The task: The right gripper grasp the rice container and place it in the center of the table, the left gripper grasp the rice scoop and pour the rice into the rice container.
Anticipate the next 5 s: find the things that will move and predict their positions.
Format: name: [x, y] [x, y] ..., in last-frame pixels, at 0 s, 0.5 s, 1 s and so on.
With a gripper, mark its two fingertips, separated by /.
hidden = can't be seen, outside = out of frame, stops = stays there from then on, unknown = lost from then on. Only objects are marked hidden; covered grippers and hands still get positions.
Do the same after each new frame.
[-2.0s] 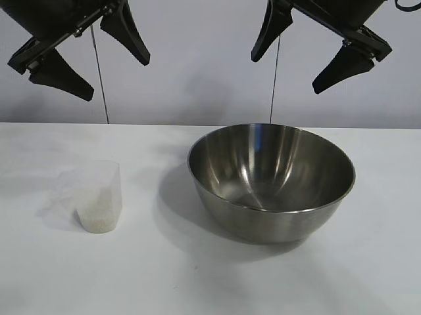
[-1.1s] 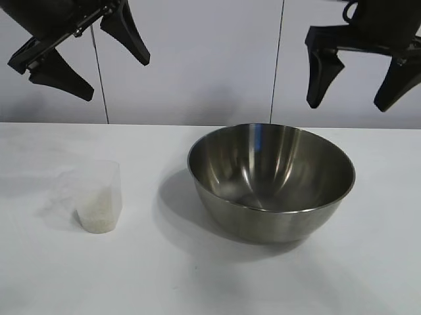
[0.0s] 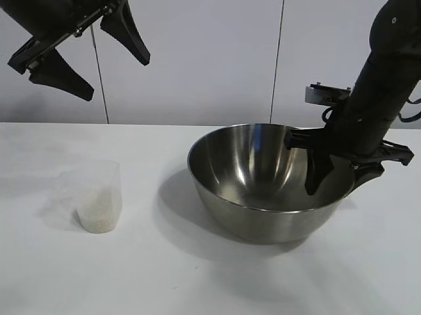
stainless steel bowl: [271, 182] [259, 184] [259, 153] [218, 178] [219, 193] [220, 202] stops
robot's left gripper: [99, 96]/[135, 74] [99, 96]/[135, 74] [99, 96]/[135, 74] [99, 96]/[135, 74] [99, 96]/[135, 74] [99, 96]/[135, 74] [99, 96]/[135, 74] [99, 96]/[135, 74] [100, 77]/[135, 58] outside outside/[10, 44]
robot's right gripper: [321, 199]/[341, 202] [325, 202]/[326, 202] [327, 164]/[327, 165] [282, 186]/[283, 186] [289, 201]/[289, 201] [278, 202]/[294, 205] [261, 109]/[300, 120] [273, 93]/[311, 108] stops

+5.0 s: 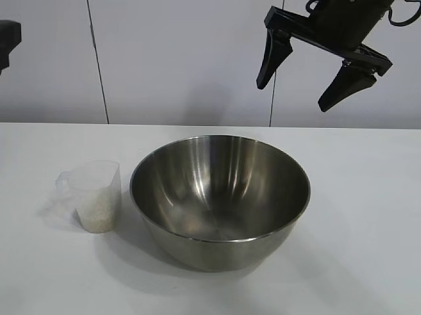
clear plastic rice scoop: [94, 195] [94, 195] [94, 195] [94, 195] [88, 194] [96, 192] [99, 191] [104, 188] [112, 187] [115, 187] [117, 186]
robot's left gripper: outside/[12, 38] outside/[28, 153] [8, 217]/[40, 234] [30, 207]/[62, 221] [29, 194]/[60, 206] [42, 177]/[74, 187] [48, 194]/[77, 200] [61, 187]/[84, 192] [75, 183]/[97, 190] [79, 178]/[100, 185] [80, 176]/[102, 181]

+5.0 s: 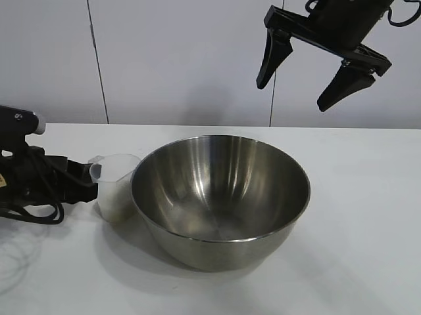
clear plastic rice scoop: [117, 186] [111, 183] [111, 183] [122, 174] [121, 150] [116, 105] [159, 106] [187, 109] [197, 123] [205, 138] [208, 135]
robot's left gripper: [80, 176]/[102, 181] [86, 176]/[97, 179] [94, 177]/[98, 178] [106, 171]/[107, 172] [104, 141]/[105, 141] [98, 86]/[98, 86] [144, 74]/[145, 75] [191, 75]/[191, 76] [206, 85]/[206, 86] [224, 109]/[223, 110] [227, 107]/[227, 107]

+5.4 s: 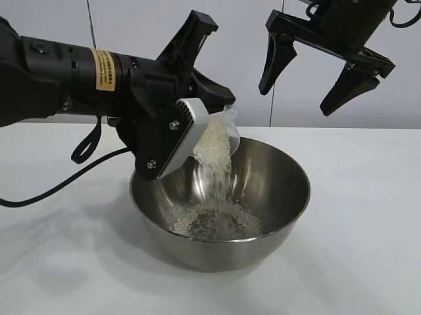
clear plastic rice scoop: [211, 133] [216, 124] [214, 131] [209, 130] [174, 94] [138, 59] [106, 102] [82, 152] [91, 179] [96, 185] [98, 187]
robot's left gripper: [237, 102]/[237, 103] [246, 99]/[246, 99] [244, 110]/[243, 111] [244, 110]/[243, 111] [241, 79]/[241, 81] [146, 41]/[146, 41] [67, 83]/[68, 84] [61, 146]/[62, 146] [74, 175]/[74, 175] [63, 188]/[73, 191] [31, 203]/[61, 215]

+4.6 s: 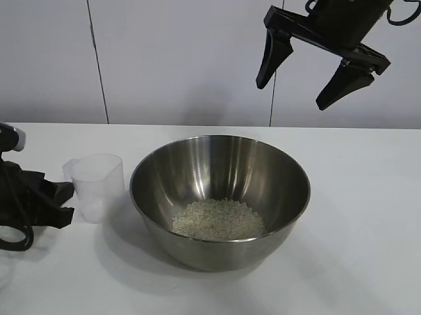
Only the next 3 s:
robot's left gripper: [57, 192]/[75, 199] [21, 200]/[51, 213] outside/[26, 174] outside/[30, 118] [7, 37]/[49, 26] [71, 88]/[111, 68] [87, 95]/[125, 73]

